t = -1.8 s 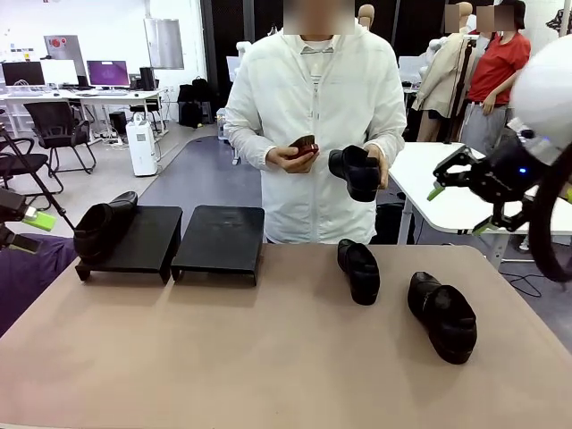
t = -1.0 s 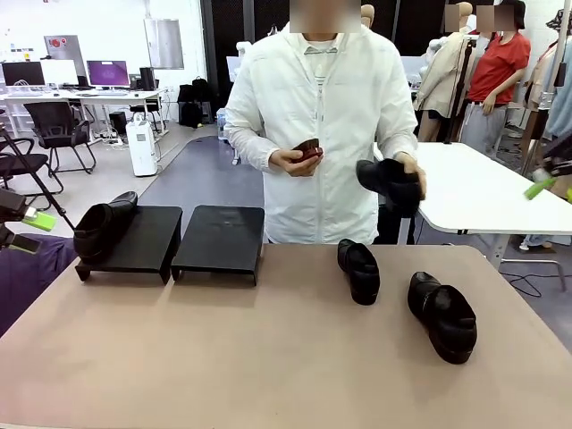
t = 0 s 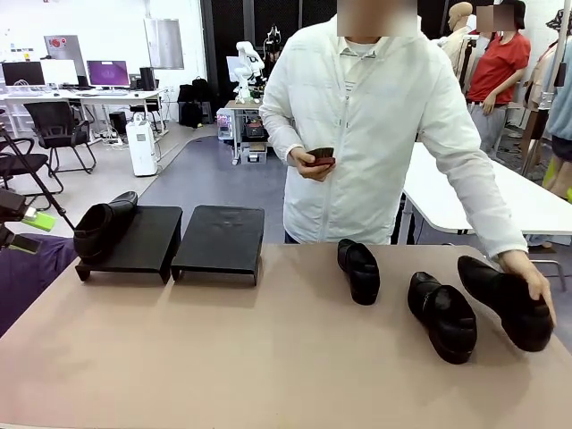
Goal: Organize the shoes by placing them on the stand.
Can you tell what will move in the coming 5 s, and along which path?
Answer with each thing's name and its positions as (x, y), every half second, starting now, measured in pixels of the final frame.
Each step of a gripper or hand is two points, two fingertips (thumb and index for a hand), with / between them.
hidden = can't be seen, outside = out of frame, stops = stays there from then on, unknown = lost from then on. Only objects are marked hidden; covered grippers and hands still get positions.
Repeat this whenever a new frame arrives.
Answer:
black leather loafer: (506, 303) (506, 308) (507, 314) stops
red-brown shoe brush: (321, 157) (322, 155) (322, 153) (319, 151) (312, 148) (310, 149) (303, 169) hidden hidden hidden hidden
hand on the left: (315, 159)/(331, 165) (316, 158)/(332, 163) (318, 156)/(334, 161) (316, 154)/(332, 158) (310, 152)/(325, 154) (307, 152)/(322, 154) (300, 172)/(315, 177) outside outside outside outside
hand on the right: (534, 298)/(553, 324) (477, 274)/(492, 293) (420, 250)/(431, 262) (380, 240)/(388, 248) (369, 250)/(375, 259) (367, 250)/(374, 260) outside outside outside outside (383, 250)/(390, 260)
robot's right gripper: outside outside outside/(537, 222) (470, 232)/(443, 237) (465, 233)/(439, 238) (385, 240)/(358, 246) (373, 258)/(346, 264) (372, 269)/(346, 278) (357, 264)/(330, 272) (355, 271)/(335, 278) (350, 273)/(343, 275)

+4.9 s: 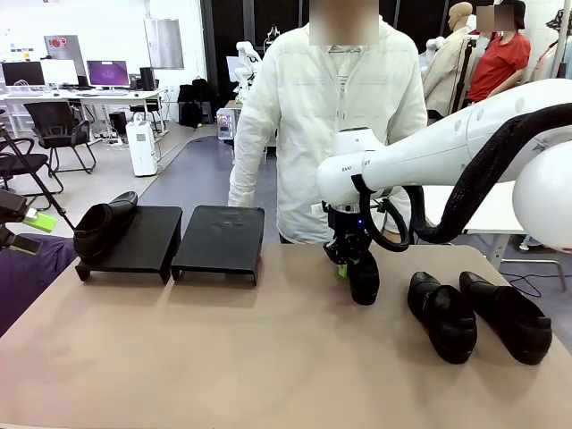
black leather strap shoe: (359, 272) (353, 269) (386, 259) (408, 280) (393, 291) (338, 311) (287, 333) (275, 334) stops
robot's right gripper: (351, 273)/(341, 276) (350, 269)/(349, 270) (379, 257)/(378, 257) (402, 287)/(400, 287) (389, 285)/(387, 285) (293, 321)/(291, 320) (270, 334)/(268, 334) (259, 338)/(254, 338) (275, 311)/(247, 309) (410, 265)/(371, 242) (540, 304)/(517, 263)

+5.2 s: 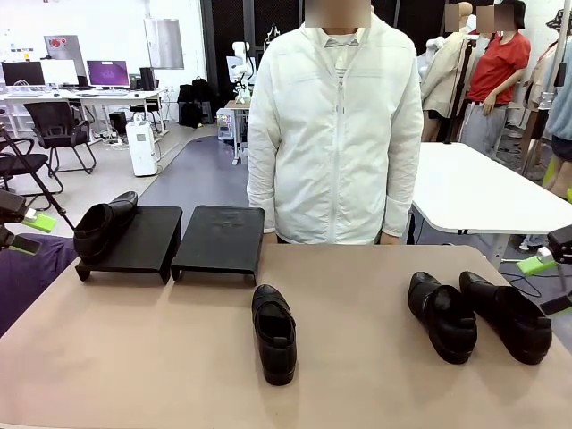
black leather strap shoe: (274, 334) (274, 334) (274, 334) (274, 334) (274, 334) (274, 334) (274, 334) (274, 334) (274, 334) (275, 334) (310, 314)
robot's left gripper: (51, 228)/(38, 246) (51, 228)/(38, 246) (51, 228)/(38, 246) (115, 217)/(89, 233) (284, 288)/(244, 296) (283, 281)/(242, 290) (275, 304)/(234, 309) (271, 328)/(228, 328) (268, 328)/(238, 328) (261, 332)/(253, 332) (296, 310)/(294, 309)

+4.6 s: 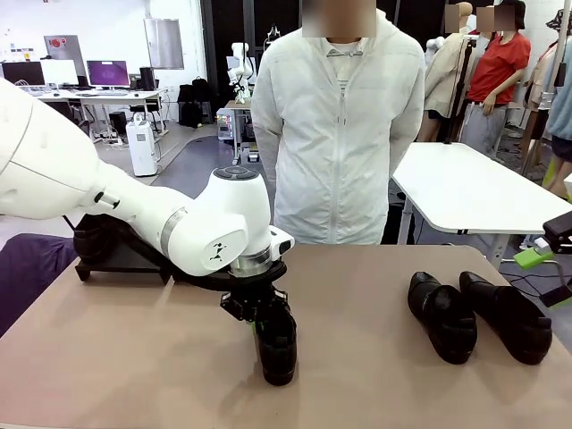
black leather strap shoe: (275, 334) (318, 309) (183, 228) (107, 215) (118, 220) (133, 219) (140, 213) (148, 214) (149, 224) stops
robot's left gripper: (262, 330)/(258, 330) (297, 296)/(295, 296) (161, 210)/(160, 210) (71, 213)/(69, 213) (94, 216)/(92, 216) (122, 212)/(121, 212) (127, 210)/(125, 210) (134, 213)/(133, 213) (141, 218)/(131, 218) (145, 205)/(121, 206) (130, 184)/(99, 188)

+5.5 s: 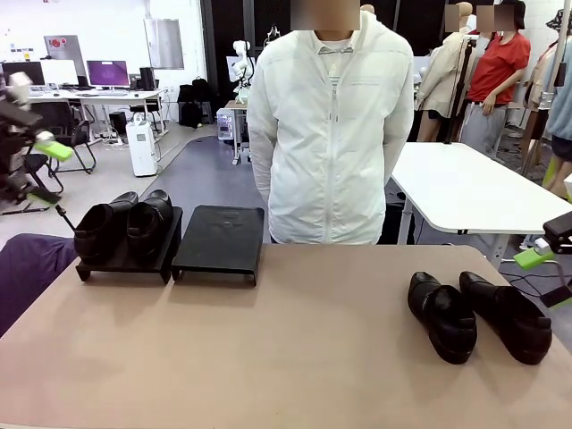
robot's left gripper: (72, 161)/(62, 199) (39, 207)/(37, 249) (34, 191)/(33, 234) stops
robot's right gripper: (542, 304)/(517, 264) (542, 304)/(517, 264) (542, 304)/(517, 264) (542, 304)/(517, 264) (540, 306)/(513, 268) (499, 308)/(452, 300) (506, 308)/(459, 301) (498, 312)/(454, 305) (491, 313)/(449, 306) (475, 317)/(453, 313) (461, 319)/(459, 319)

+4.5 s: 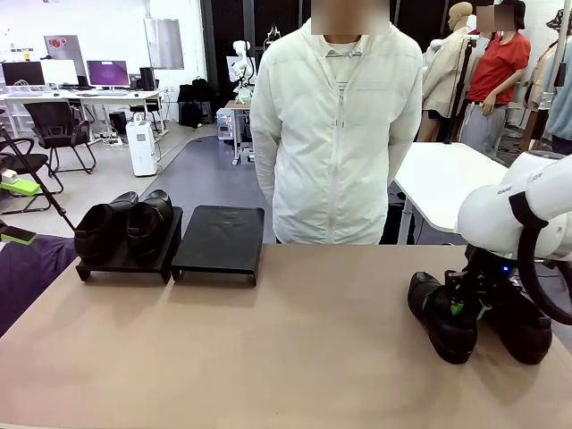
black leather loafer: (443, 317) (442, 317) (438, 296) (450, 302) (461, 309) (361, 307) (282, 324) (272, 332) stops
robot's right gripper: (475, 317)/(453, 313) (461, 319)/(459, 319) (458, 295)/(456, 295) (489, 298)/(487, 298) (494, 308)/(493, 307) (383, 309)/(381, 308) (300, 331)/(298, 330) (289, 332)/(285, 330) (298, 325)/(273, 317) (406, 299)/(367, 279) outside

